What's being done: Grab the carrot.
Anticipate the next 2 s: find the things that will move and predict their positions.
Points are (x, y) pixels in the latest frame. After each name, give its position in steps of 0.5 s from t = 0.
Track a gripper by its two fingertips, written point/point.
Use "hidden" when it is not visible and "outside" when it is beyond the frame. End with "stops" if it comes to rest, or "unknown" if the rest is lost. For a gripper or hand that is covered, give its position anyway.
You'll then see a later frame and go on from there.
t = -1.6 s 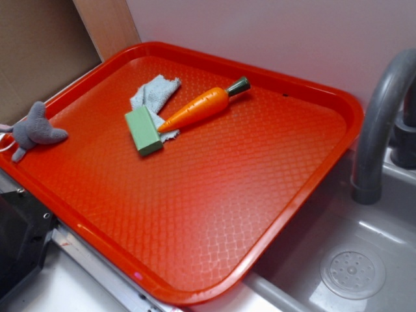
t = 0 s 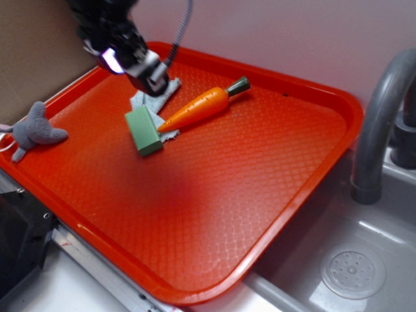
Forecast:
robot's right gripper: (126, 62)/(158, 77) (164, 74)/(196, 89) (194, 92)/(223, 107) (205, 103)/(226, 116) (195, 98)/(215, 111)

